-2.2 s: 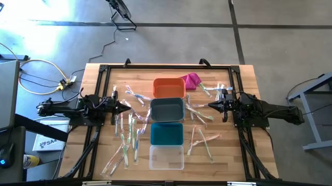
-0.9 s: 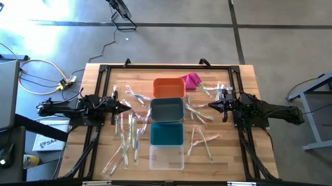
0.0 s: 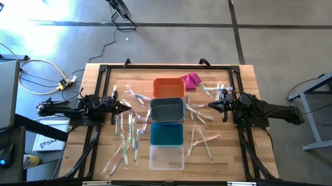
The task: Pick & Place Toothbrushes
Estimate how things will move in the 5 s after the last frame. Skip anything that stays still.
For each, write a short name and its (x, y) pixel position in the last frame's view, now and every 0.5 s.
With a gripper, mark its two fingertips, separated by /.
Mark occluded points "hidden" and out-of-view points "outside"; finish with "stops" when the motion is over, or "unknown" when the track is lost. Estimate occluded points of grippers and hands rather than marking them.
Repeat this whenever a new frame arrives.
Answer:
robot's right gripper: (208, 105)/(208, 104) (208, 105)/(208, 104) (208, 106)/(208, 106) (210, 114)/(210, 114) (209, 104)/(209, 104) (209, 103)/(209, 103) (209, 104)/(209, 104) (209, 104)/(209, 104) (210, 100)/(210, 100) (211, 94)/(211, 94) (205, 87)/(205, 87)

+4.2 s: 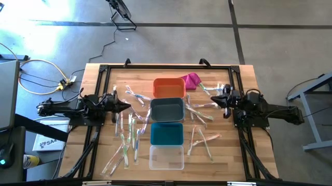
robot's right gripper: (211, 97)/(211, 97) (208, 92)/(208, 92) (203, 85)/(203, 85) (203, 88)/(203, 88) (207, 88)/(207, 88) (211, 88)/(211, 88) (210, 86)/(211, 84) (209, 89)/(211, 84) (210, 91)/(212, 86) stops

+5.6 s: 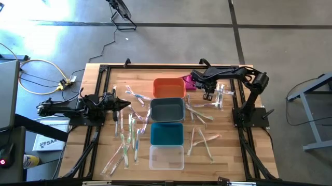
blue and white wrapped toothbrush: (219, 90) (209, 87) (199, 83) (189, 80) (180, 85) (175, 87) (174, 88) (174, 89) (173, 92) stops
robot's right gripper: (212, 90)/(213, 89) (204, 82)/(205, 81) (186, 72)/(186, 71) (176, 76)/(176, 75) (169, 79)/(169, 78) (166, 83)/(166, 82) (166, 85)/(166, 84) (168, 87)/(168, 86) (168, 89)/(169, 87) (164, 85)/(166, 82) (178, 80)/(178, 80)

